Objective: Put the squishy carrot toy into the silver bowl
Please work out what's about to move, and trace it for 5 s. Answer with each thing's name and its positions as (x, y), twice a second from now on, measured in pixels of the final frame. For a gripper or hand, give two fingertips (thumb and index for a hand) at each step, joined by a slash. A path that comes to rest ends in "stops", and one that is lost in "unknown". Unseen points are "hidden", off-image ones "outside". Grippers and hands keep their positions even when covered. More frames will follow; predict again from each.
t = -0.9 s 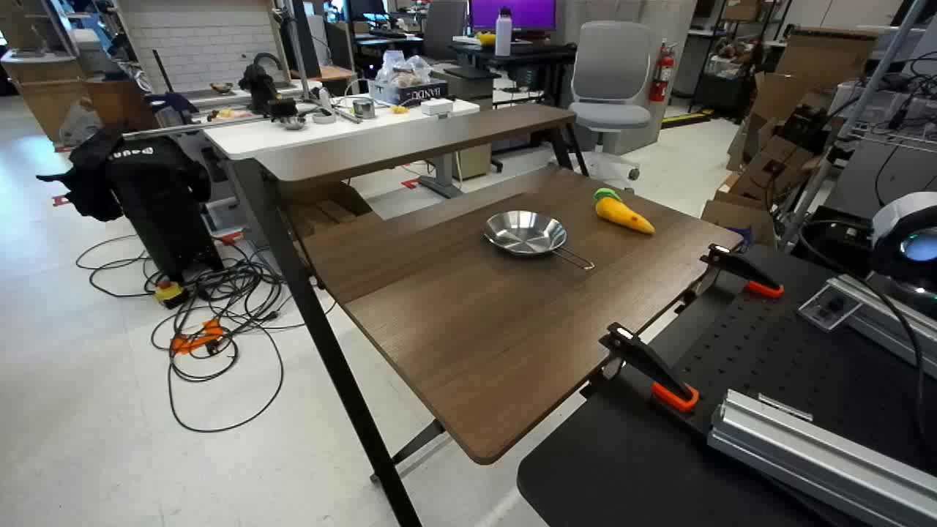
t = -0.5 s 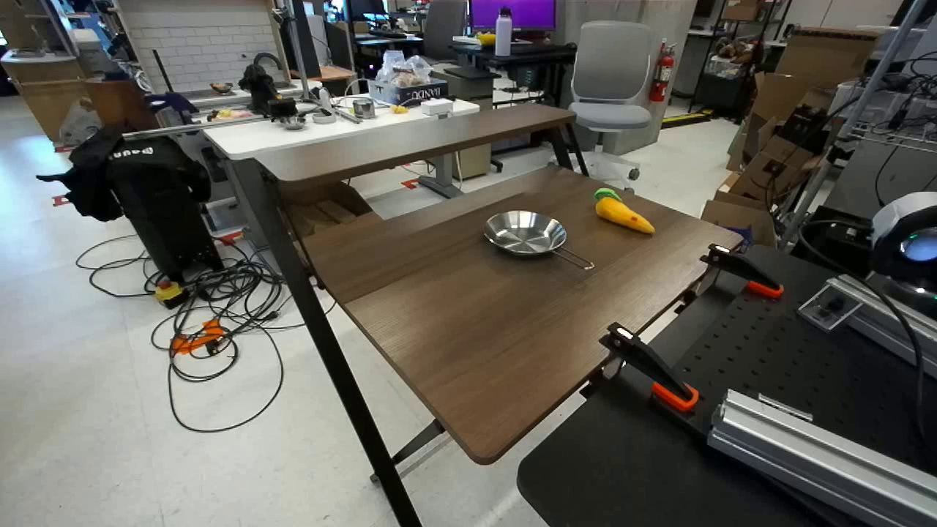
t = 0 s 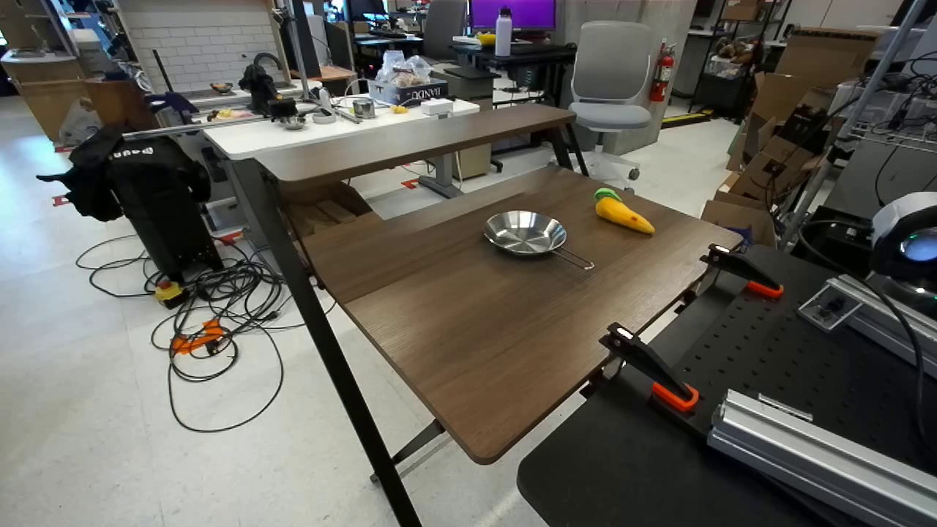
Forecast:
human hand: outside outside outside outside outside outside (873, 51)/(862, 73) (860, 63)/(850, 84) (858, 69)/(845, 90) (852, 85)/(840, 107) (852, 93)/(838, 113)
gripper: outside outside outside (782, 19)/(746, 23) (756, 83)/(721, 92) (719, 131)/(685, 143) (685, 160)/(652, 174) (670, 170)/(640, 186) (659, 175)/(631, 192) (646, 183)/(620, 200) (637, 202)/(613, 220)

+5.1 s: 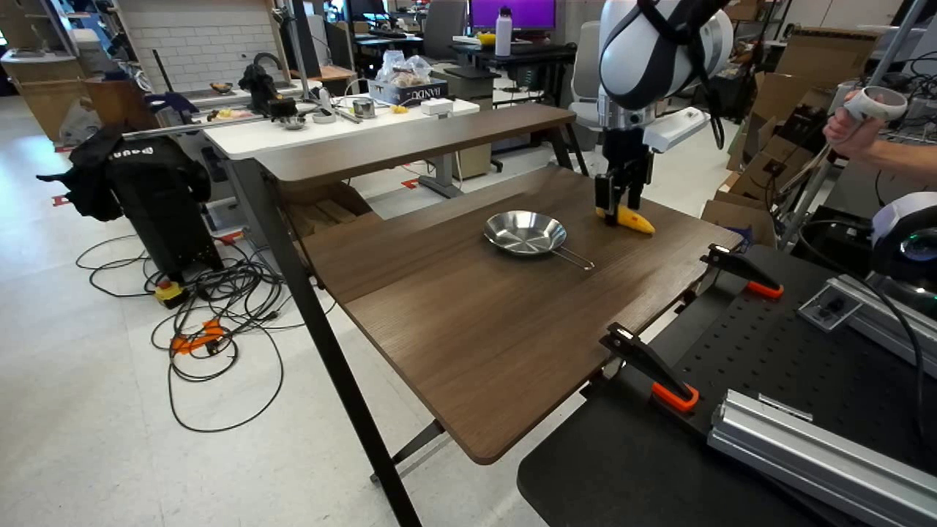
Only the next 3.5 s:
orange squishy carrot toy: (622, 214) (623, 213) (614, 207) (588, 202) (562, 197) (541, 198) (531, 212) (522, 225)
human hand: (852, 94)/(837, 114) (856, 86)/(843, 106) (868, 62)/(854, 82) (881, 47)/(865, 67) (894, 31)/(876, 53) (905, 20)/(885, 43) (914, 19)/(893, 40) (922, 18)/(901, 37)
gripper: (634, 208)/(613, 223) (621, 216)/(613, 222) (611, 213)/(607, 215) (582, 202)/(579, 205) (552, 195)/(549, 199) (531, 199)/(528, 202) (515, 206)/(512, 211) (518, 203)/(504, 222)

